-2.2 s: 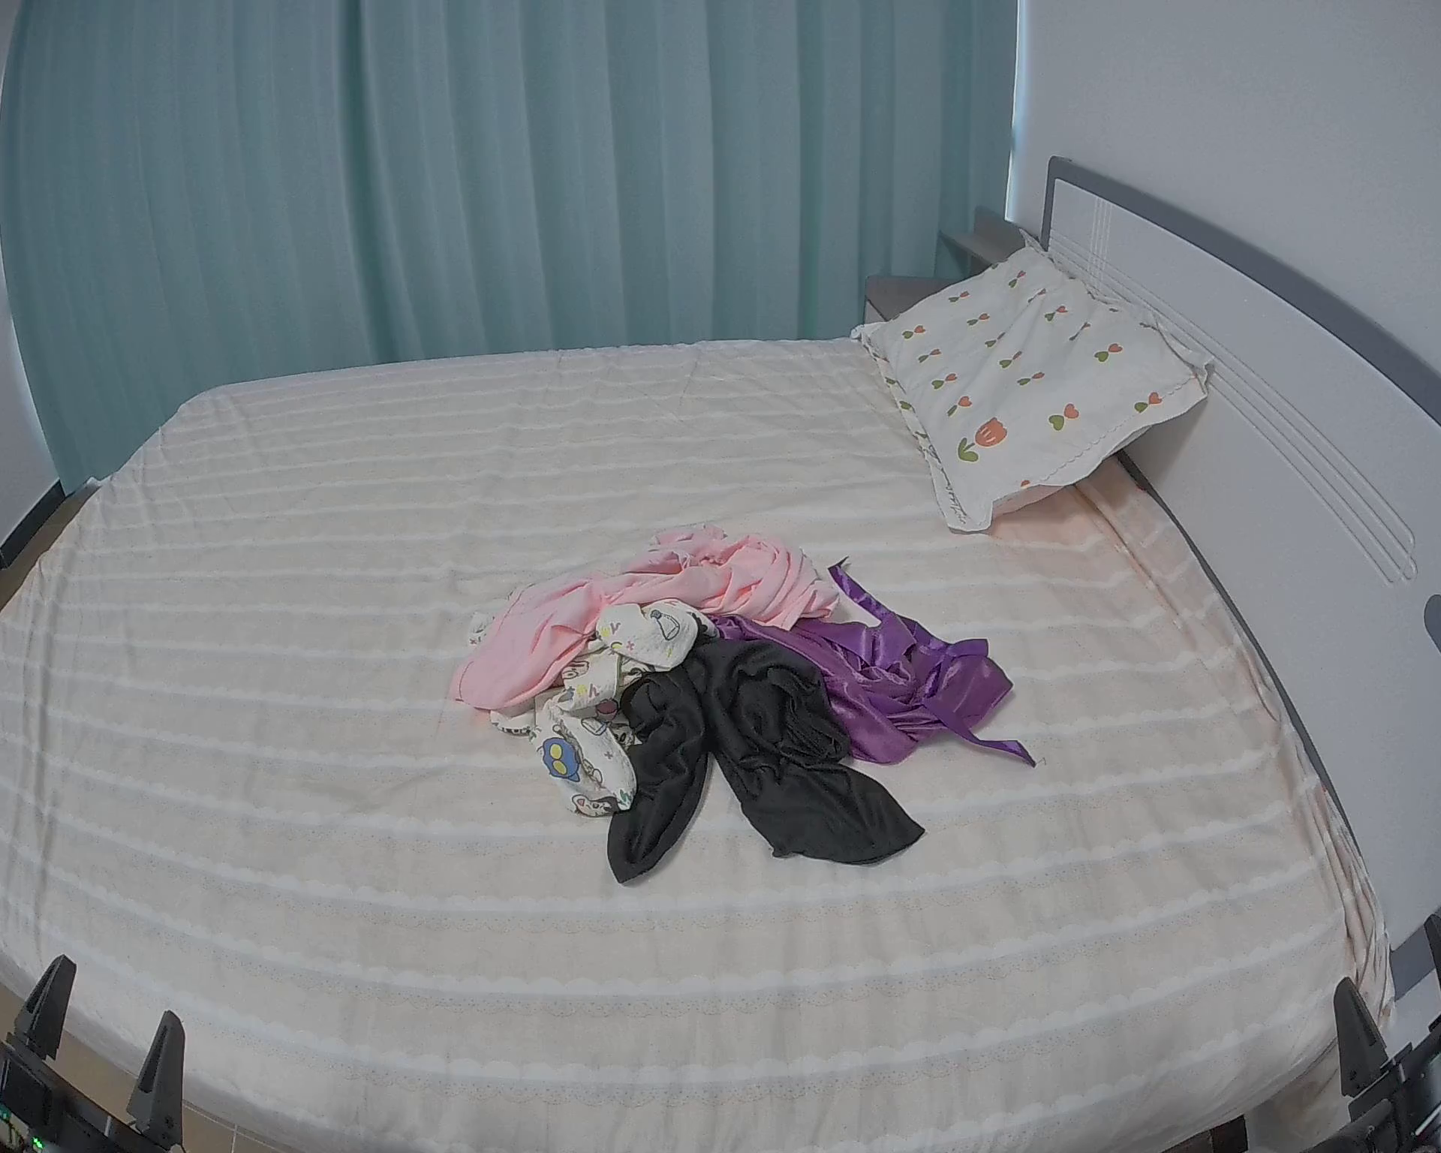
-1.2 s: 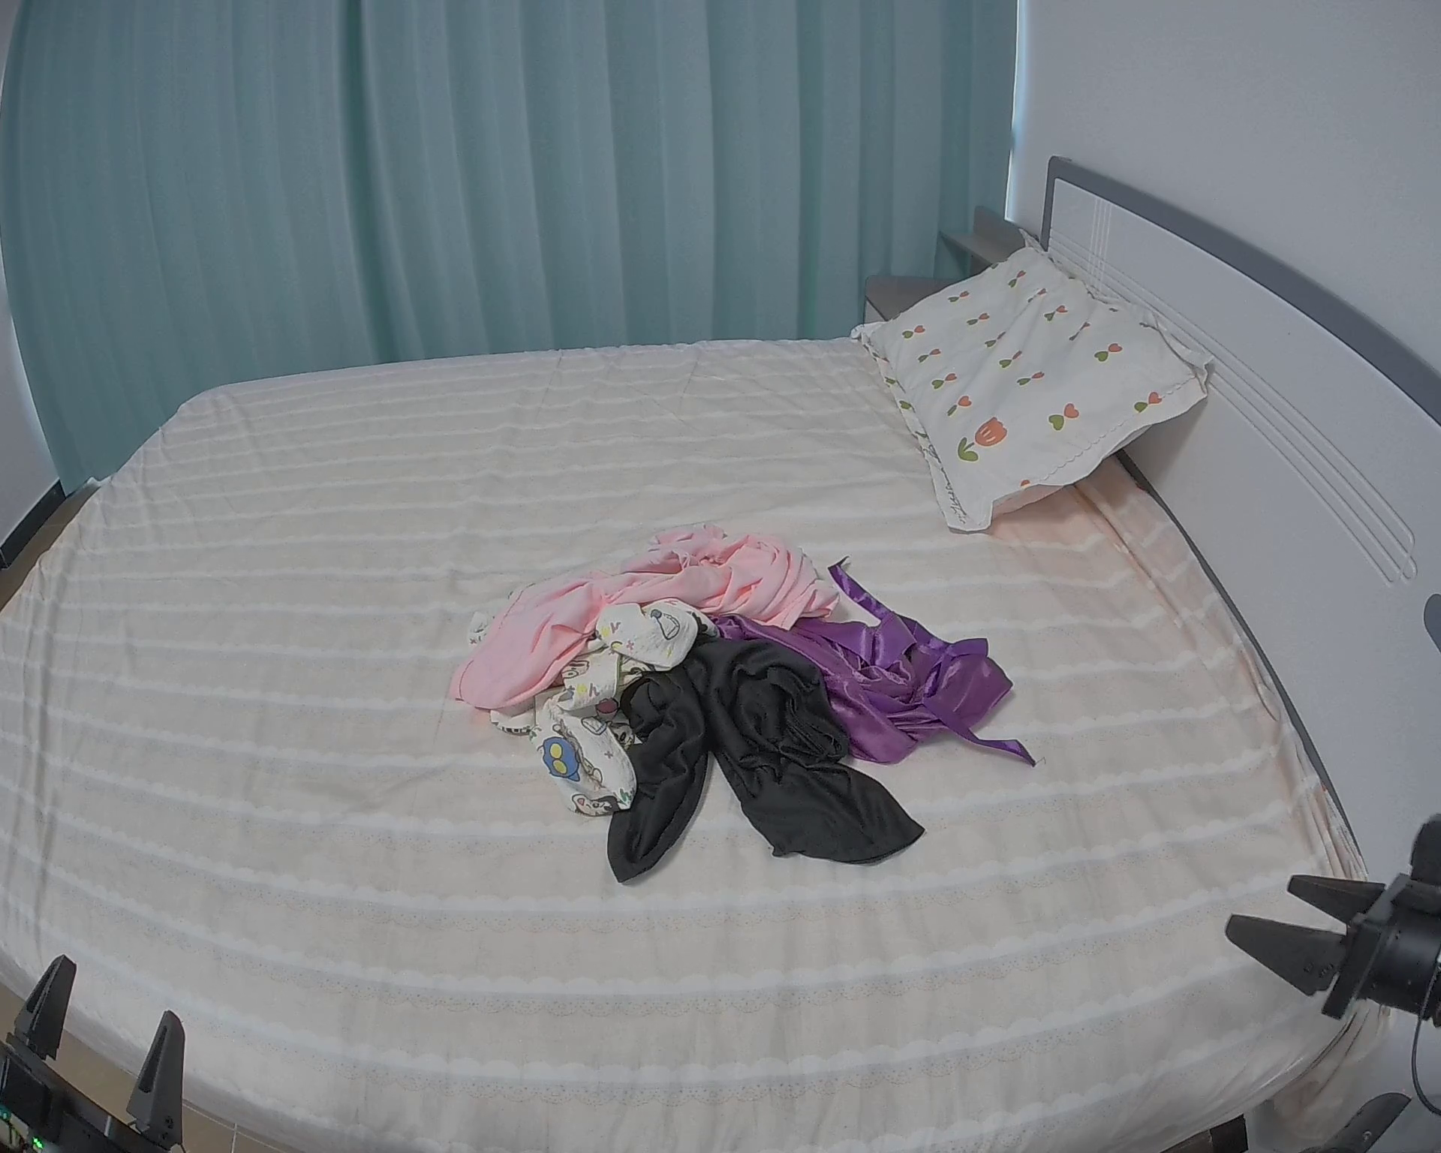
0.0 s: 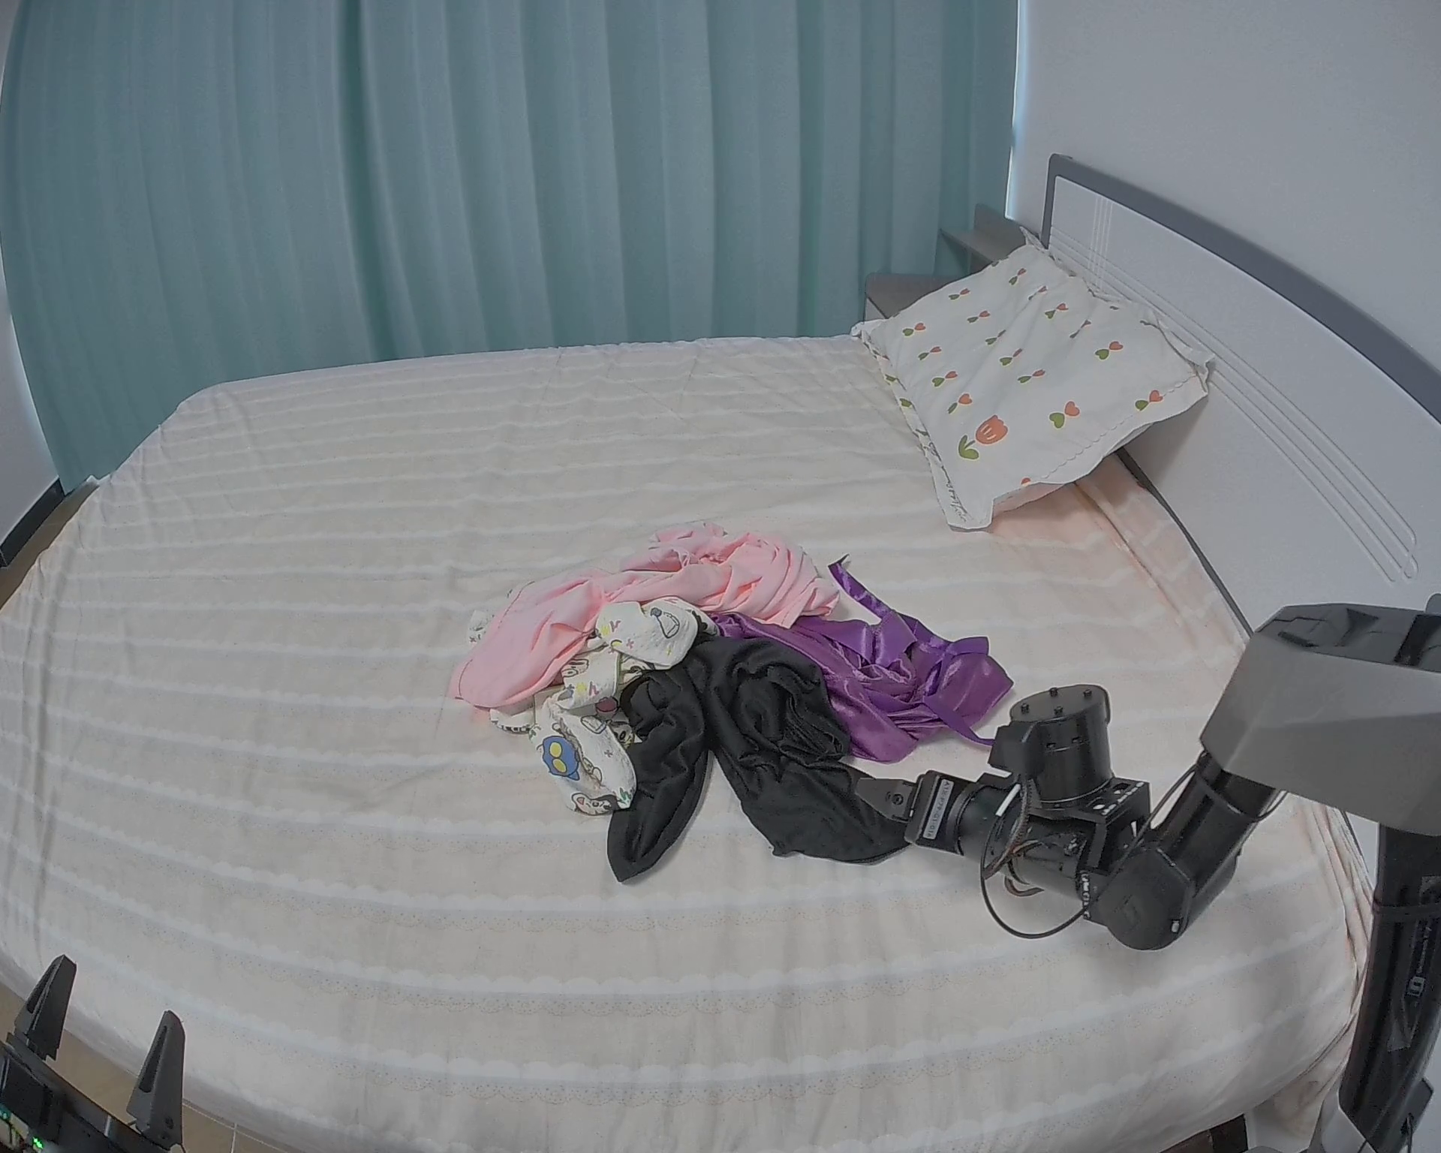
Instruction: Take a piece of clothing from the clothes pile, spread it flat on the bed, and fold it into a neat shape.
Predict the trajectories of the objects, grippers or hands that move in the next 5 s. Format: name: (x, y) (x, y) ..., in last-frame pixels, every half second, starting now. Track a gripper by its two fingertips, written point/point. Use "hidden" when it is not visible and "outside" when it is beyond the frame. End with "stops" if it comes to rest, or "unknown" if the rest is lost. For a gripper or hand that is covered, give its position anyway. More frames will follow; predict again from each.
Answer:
black T-shirt: (752, 752) (752, 752) (752, 752) (764, 760) (793, 781) (821, 802) (831, 813) stops
robot's left gripper: (69, 961)/(170, 1014) (69, 961)/(170, 1014) (69, 961)/(170, 1014) (69, 960)/(170, 1014) (73, 961)/(177, 1020) outside/(78, 947) (194, 916)/(288, 1013) (329, 915)/(427, 981) (433, 905)/(545, 909) (550, 866)/(657, 849) (582, 864)/(686, 848)
robot's right gripper: (866, 782)/(954, 806) (841, 803)/(927, 824) (847, 808)/(875, 814) (879, 822)/(884, 823) (987, 892)/(992, 894) (1010, 886)/(1014, 888) (1002, 893)/(1006, 895) stops

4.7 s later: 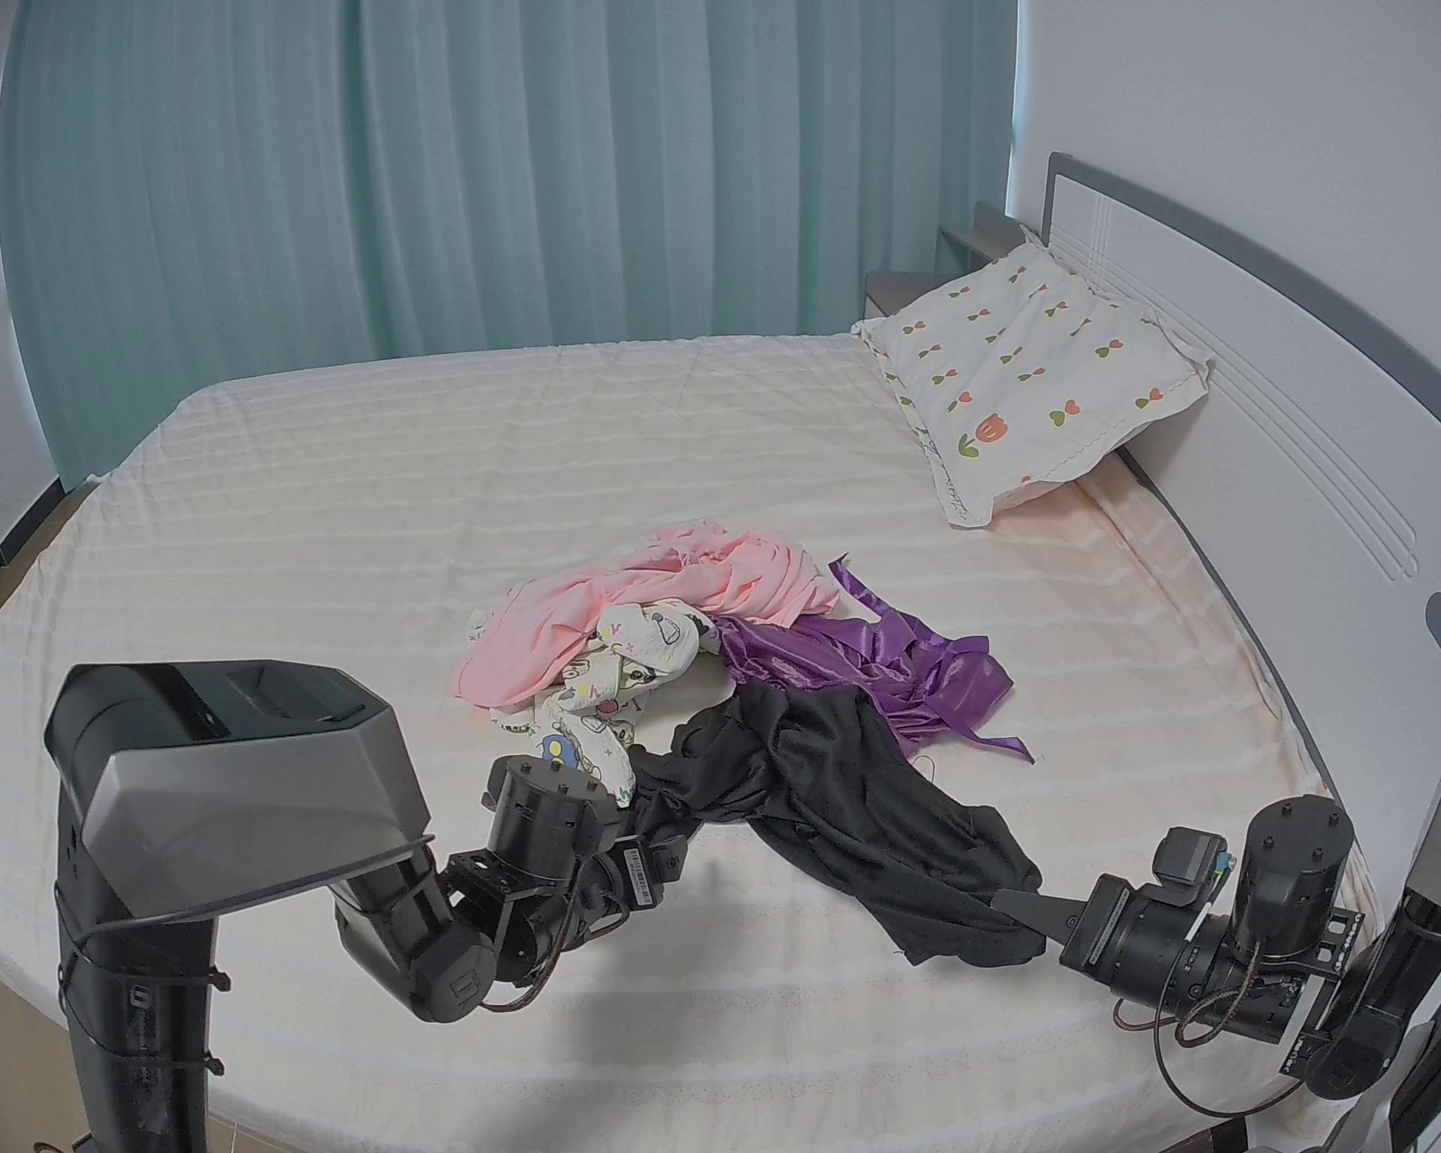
black T-shirt: (829, 815) (829, 820) (826, 810) (793, 777) (779, 758) (766, 814) (760, 827) (762, 820) (767, 815) (781, 813) (795, 820)
robot's left gripper: (569, 858)/(675, 841) (587, 853)/(687, 835) (631, 843)/(637, 842) (589, 701)/(595, 697) (454, 520)/(460, 513) (477, 699)/(483, 695) (489, 755)/(494, 752) (502, 793)/(508, 790) (487, 782)/(492, 779) (477, 769)/(482, 766) (474, 766)/(480, 762)
robot's right gripper: (1000, 896)/(1004, 899) (995, 903)/(999, 906) (993, 905)/(997, 908) (1009, 700)/(1012, 703) (1144, 478)/(1144, 484) (1027, 701)/(1029, 704) (1015, 730)/(1018, 733) (1013, 735)/(1016, 738) (1014, 733)/(1016, 736) (1026, 717)/(1028, 721) (1026, 717)/(1029, 721)

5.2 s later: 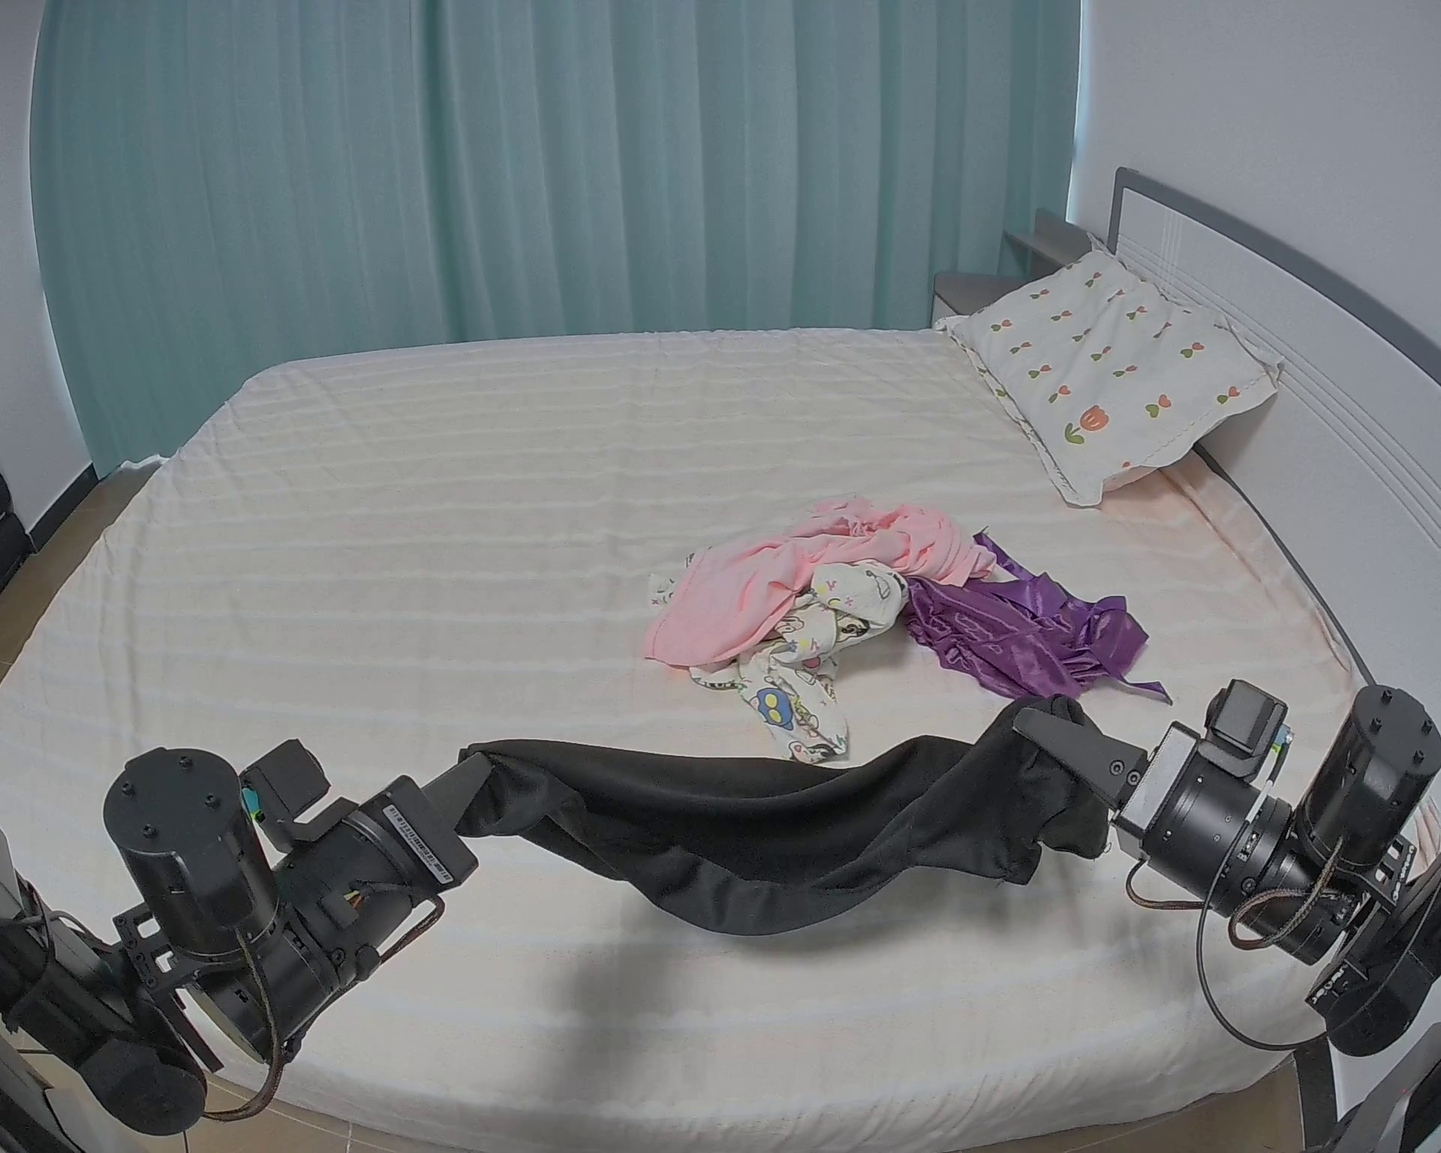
black T-shirt: (799, 824) (809, 837) (818, 849) (824, 860) (824, 867) (831, 872) (826, 874) (838, 878) (838, 756) (848, 714) (847, 756)
robot's left gripper: (474, 766)/(480, 763) (471, 761)/(476, 758) (470, 761)/(475, 757) (469, 761)/(474, 758) (469, 762)/(475, 759) (495, 789)/(501, 786) (496, 798)/(502, 796) (424, 707)/(428, 703) (350, 529)/(355, 521) (437, 547)/(442, 541) (475, 555)/(481, 550)
robot's right gripper: (1027, 716)/(1029, 719) (1025, 720)/(1027, 723) (1022, 722)/(1024, 725) (1023, 724)/(1025, 728) (1025, 726)/(1026, 729) (1028, 755)/(1030, 759) (1079, 823)/(1077, 823) (1248, 648)/(1241, 651) (1276, 197)/(1273, 207) (1162, 270)/(1163, 277) (1115, 314)/(1117, 320)

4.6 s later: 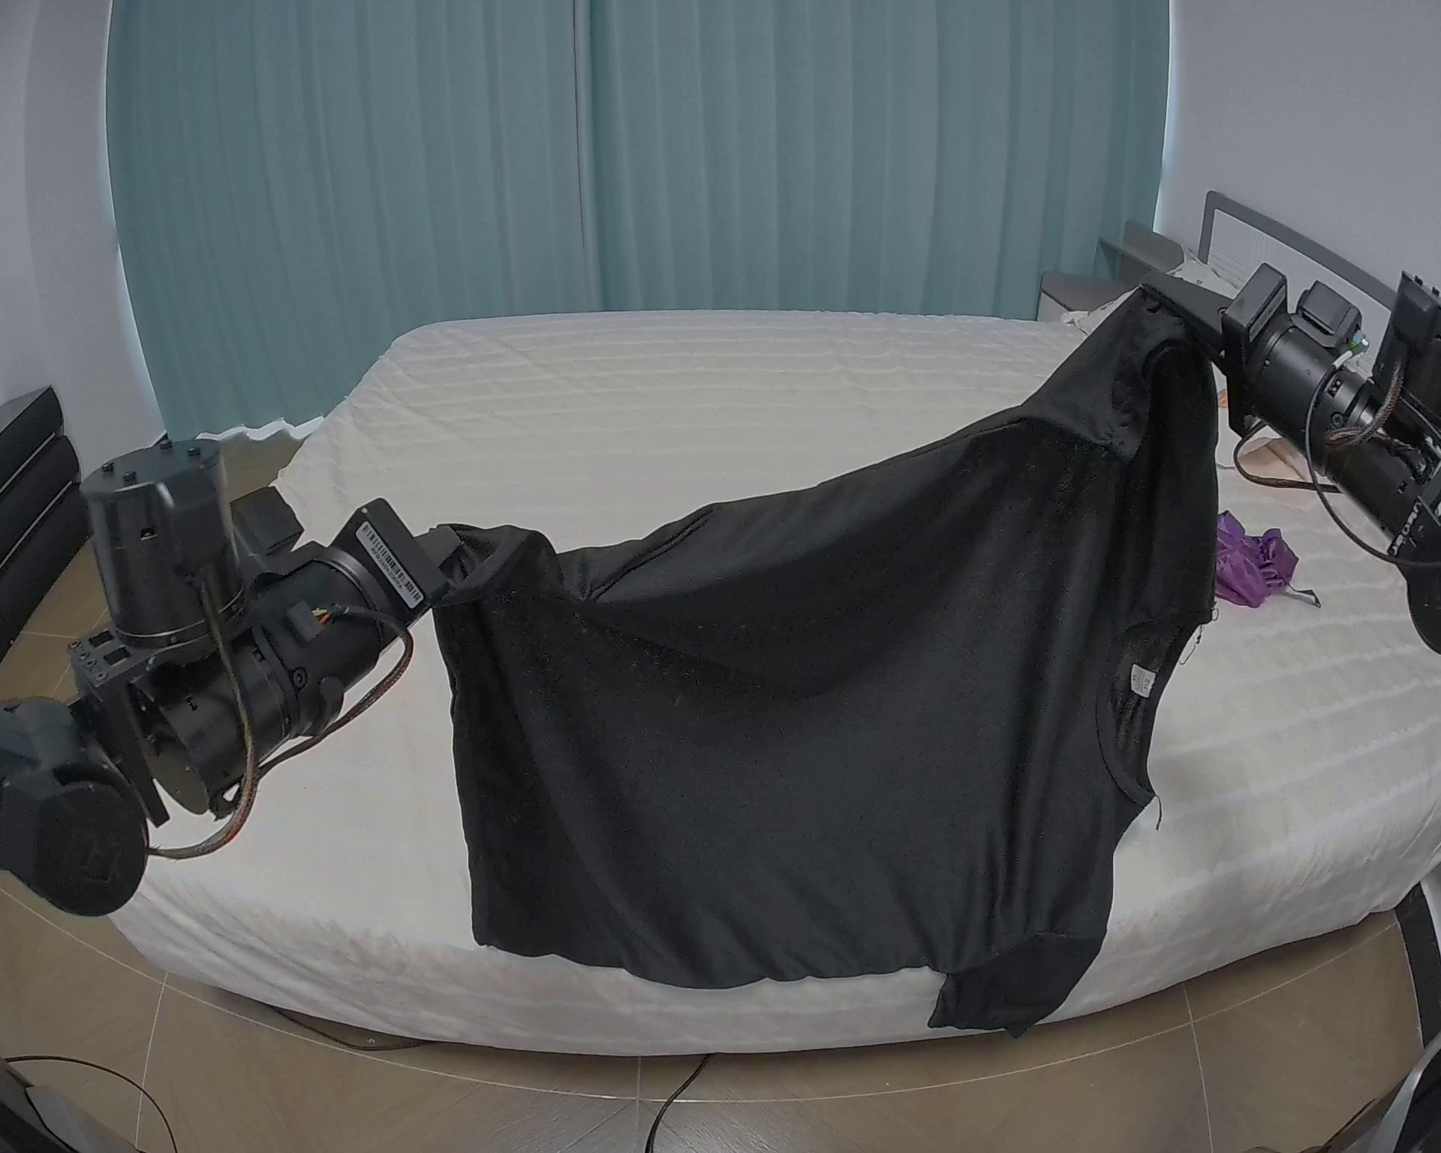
black T-shirt: (851, 709) (845, 768) (839, 819) (832, 870) (826, 910) (825, 901) (821, 861) (818, 843) (816, 826) stops
robot's left gripper: (444, 546)/(450, 540) (486, 561)/(492, 557) (524, 625)/(529, 619) (485, 689)/(554, 622) (458, 778)/(532, 712) (423, 894)/(498, 828) (434, 956)/(512, 896) (452, 937)/(527, 874) (474, 929)/(481, 925) (427, 1014)/(433, 1012) (430, 1011)/(436, 1009)
robot's right gripper: (1148, 281)/(1150, 289) (1106, 331)/(1108, 337) (1040, 429)/(1059, 461) (1018, 508)/(1069, 572) (1035, 623)/(1091, 683) (1082, 754)/(1129, 827) (1089, 782)/(1132, 858) (1079, 788)/(1124, 862) (1074, 826)/(1129, 888) (1067, 887)/(1133, 923) (1082, 926)/(1107, 935)

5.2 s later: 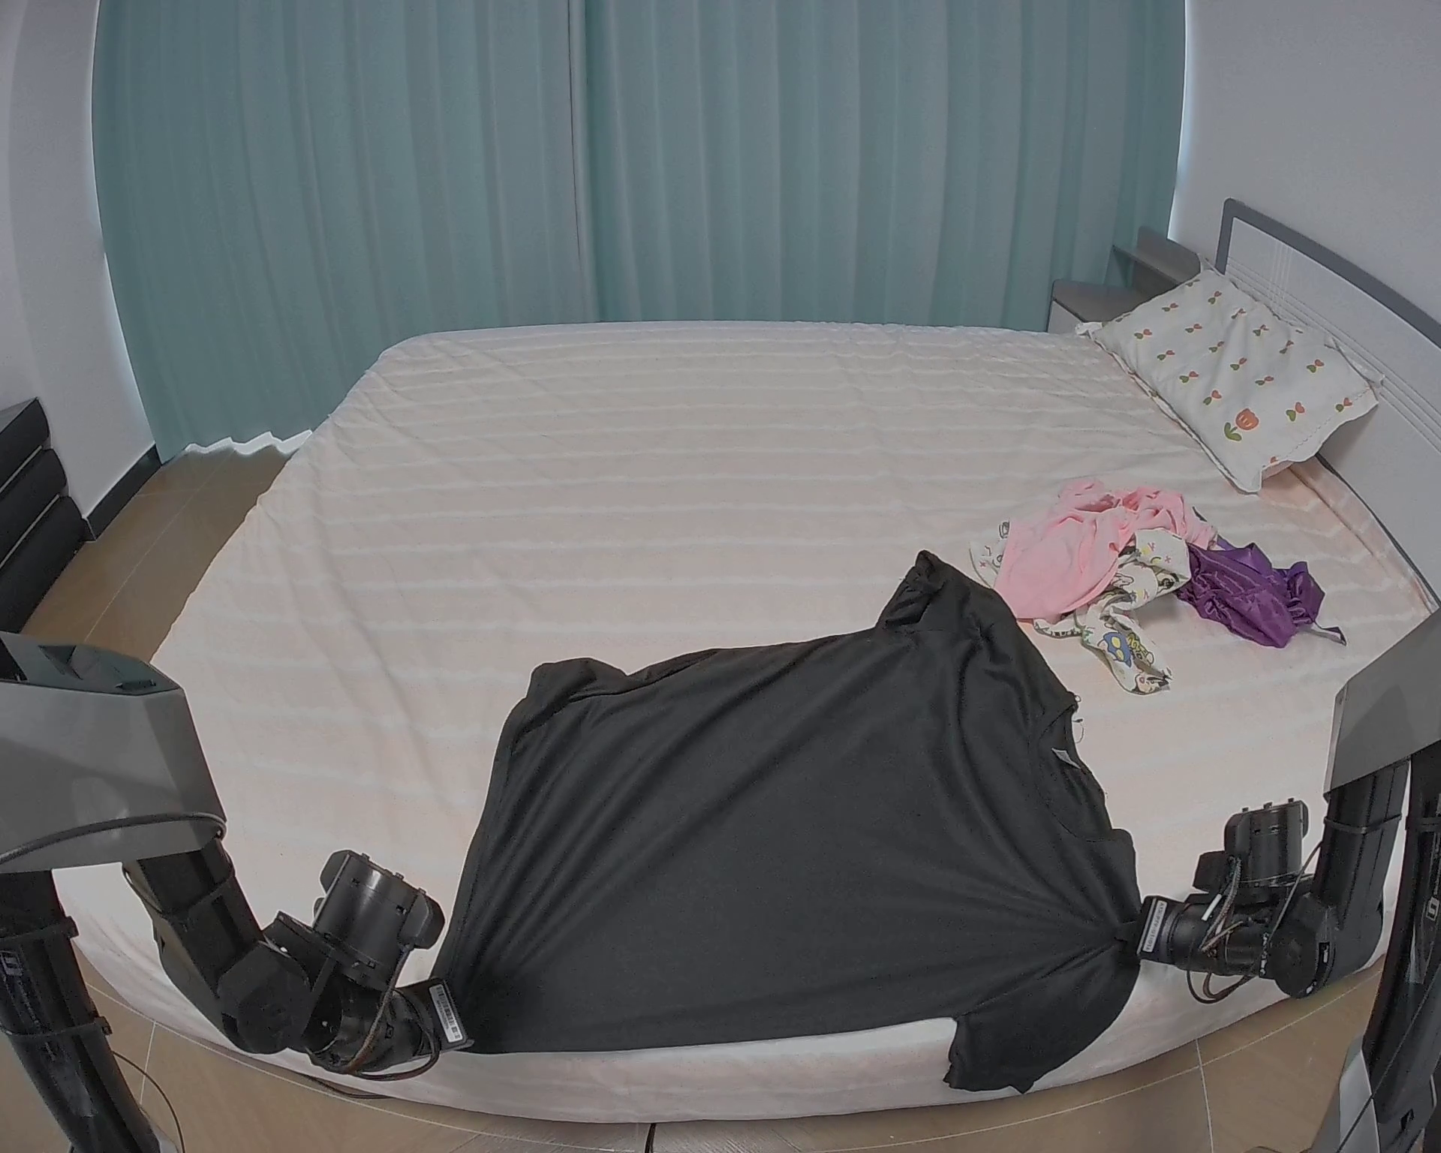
black T-shirt: (811, 833) (811, 842) (811, 855) (813, 874) (813, 910) (794, 926) (778, 927) stops
robot's left gripper: (431, 1034)/(437, 1032) (439, 1059)/(449, 1058) (394, 1024)/(494, 990) (396, 944)/(483, 885) (408, 940)/(490, 875) (417, 948)/(498, 882) (427, 862)/(500, 786) (437, 772)/(502, 705) (476, 762)/(482, 756) (434, 711)/(437, 708) (418, 719)/(432, 702)
robot's right gripper: (1124, 930)/(1128, 931) (1152, 934)/(1157, 935) (1146, 853)/(1202, 890) (1146, 798)/(1198, 843) (1134, 809)/(1187, 853) (1128, 816)/(1182, 858) (1116, 824)/(1171, 864) (1103, 835)/(1159, 874) (1099, 839)/(1155, 878) (1100, 833)/(1156, 872) (1096, 795)/(1150, 837)

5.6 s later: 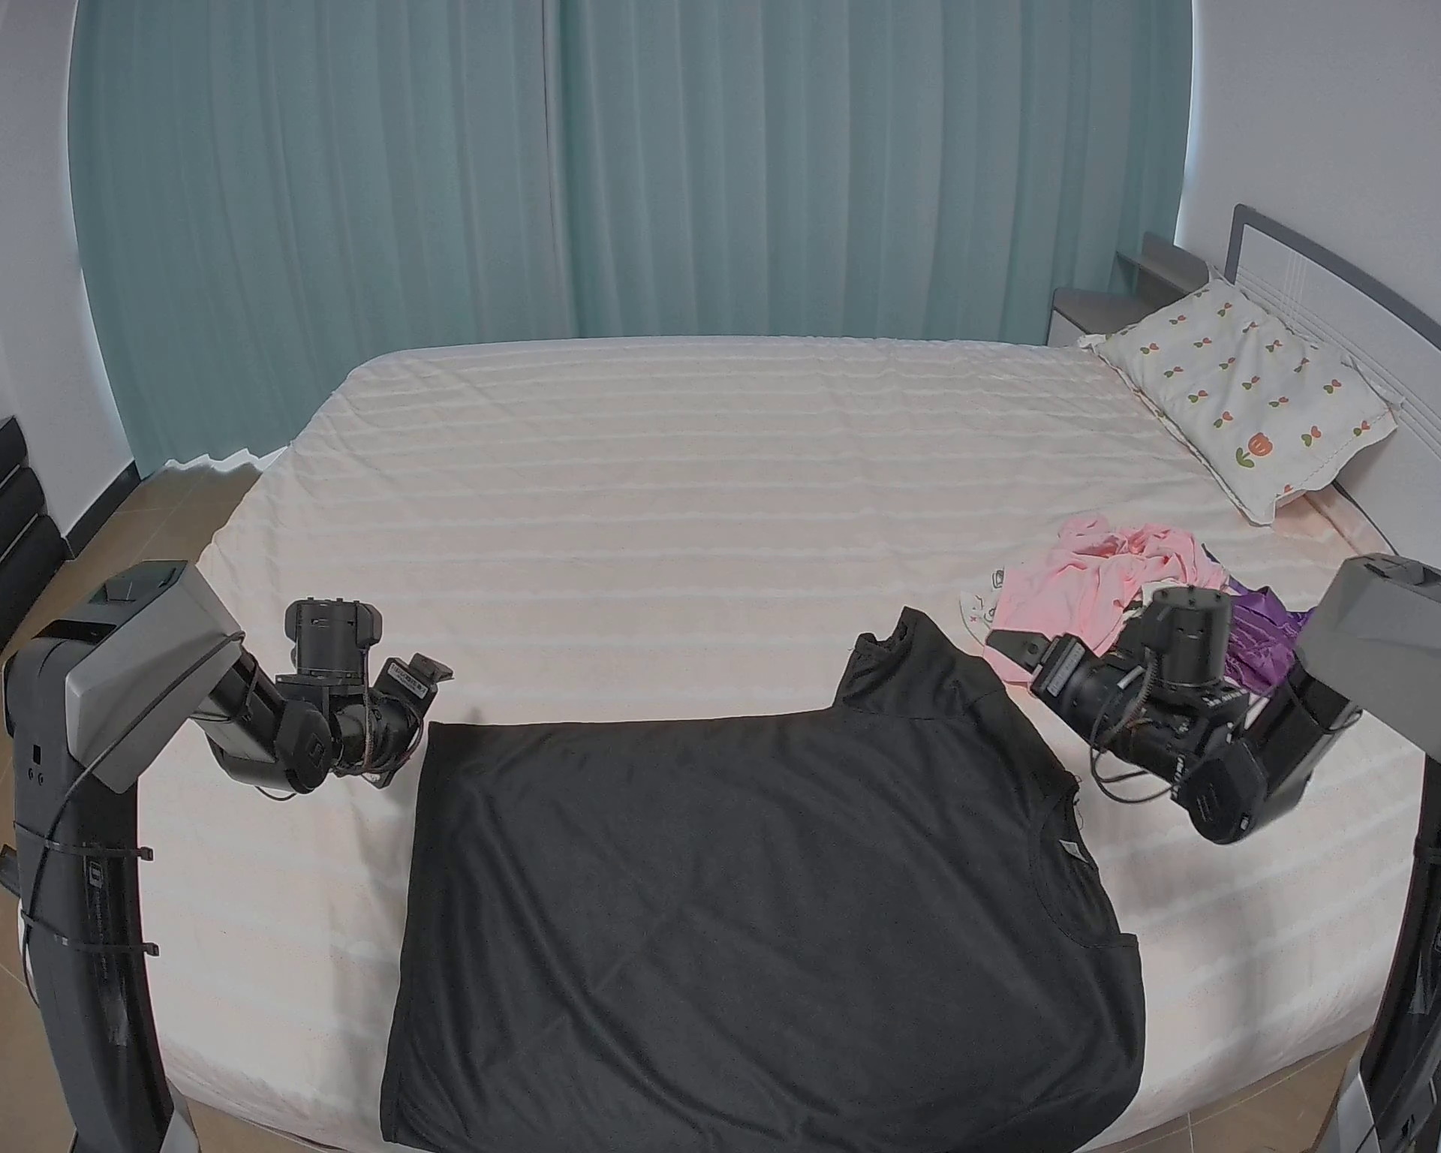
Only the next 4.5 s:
robot's right gripper: (993, 636)/(1052, 691) (872, 629)/(931, 695) (848, 615)/(906, 677) (866, 631)/(887, 654) (875, 587)/(878, 590) (843, 560)/(902, 616) (920, 600)/(985, 643) (932, 638)/(992, 673) (986, 647)/(989, 649) (982, 629)/(1008, 647)

